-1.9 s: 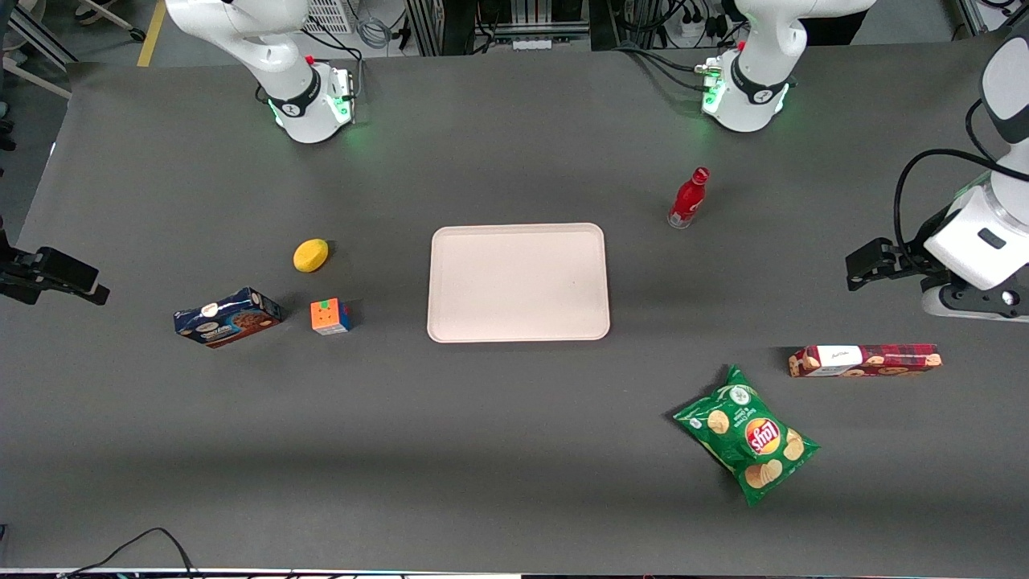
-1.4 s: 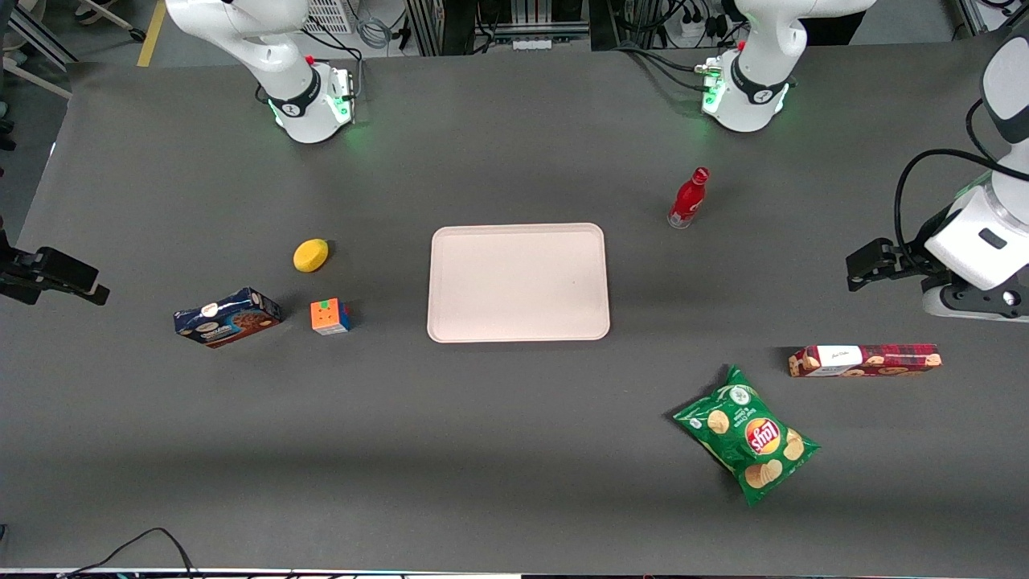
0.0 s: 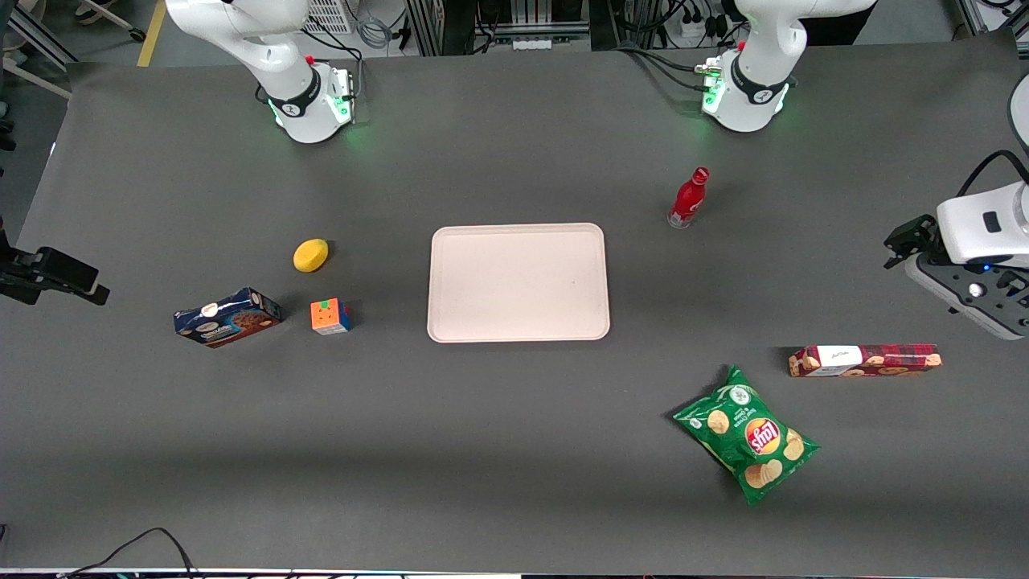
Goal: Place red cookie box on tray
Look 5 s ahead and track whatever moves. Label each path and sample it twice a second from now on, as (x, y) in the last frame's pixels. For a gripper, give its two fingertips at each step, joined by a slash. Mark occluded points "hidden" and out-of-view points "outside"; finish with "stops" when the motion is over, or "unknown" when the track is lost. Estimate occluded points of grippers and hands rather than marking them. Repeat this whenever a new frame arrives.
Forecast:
gripper: (890, 265)/(950, 306) (913, 280)/(951, 332) (911, 289)/(933, 341) (897, 305)/(920, 353) (877, 314)/(894, 360) (866, 318)/(882, 363) (875, 327)/(892, 371) (868, 325)/(884, 368) (860, 328)/(873, 366) (861, 346)/(864, 356) (873, 371)/(877, 379)

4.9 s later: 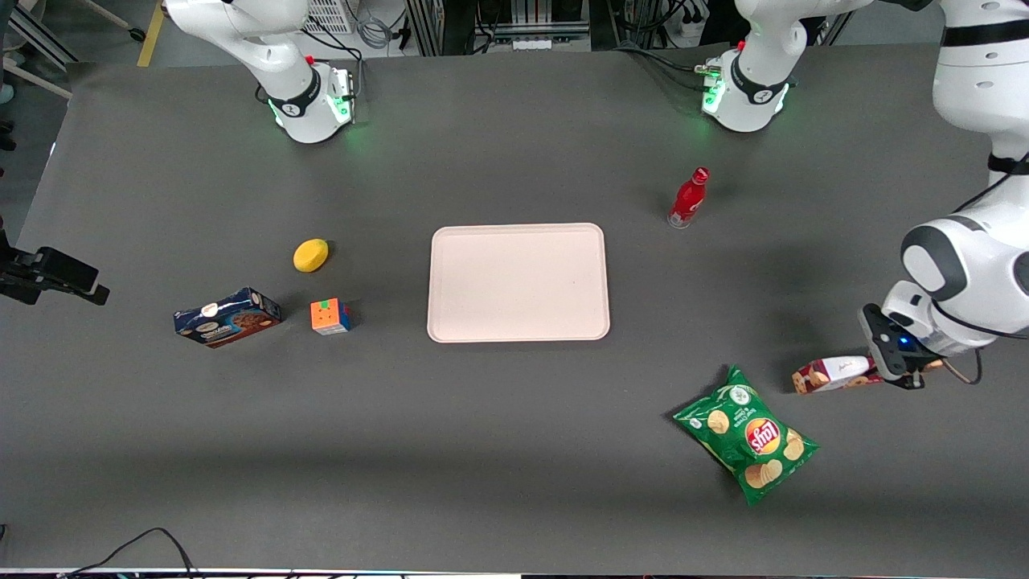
red cookie box: (868, 370) (877, 369) (875, 368) (775, 353) (650, 302) (578, 271) stops
gripper: (866, 364)/(870, 373) (917, 366)/(922, 376) (887, 353)/(894, 362) (782, 332)/(791, 339) (640, 278)/(650, 279) (565, 255)/(574, 255) (570, 265)/(578, 264) (572, 266)/(579, 266) (558, 266)/(591, 265) (555, 269)/(598, 268) (601, 253)/(653, 258)

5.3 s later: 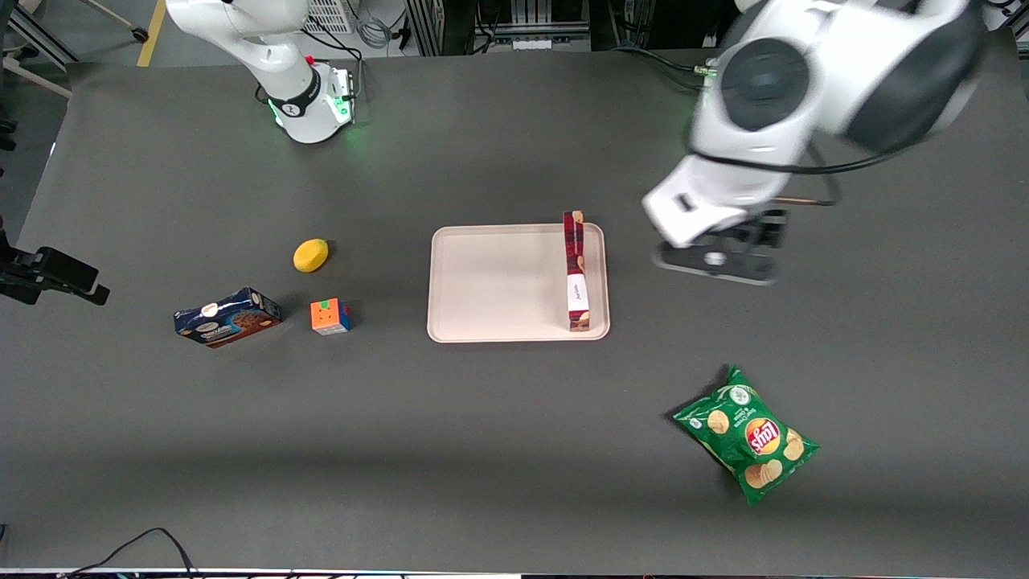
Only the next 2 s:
gripper: (680, 237)/(744, 247) (839, 261)/(913, 269) (834, 258)/(900, 263) (831, 251)/(895, 257) unknown

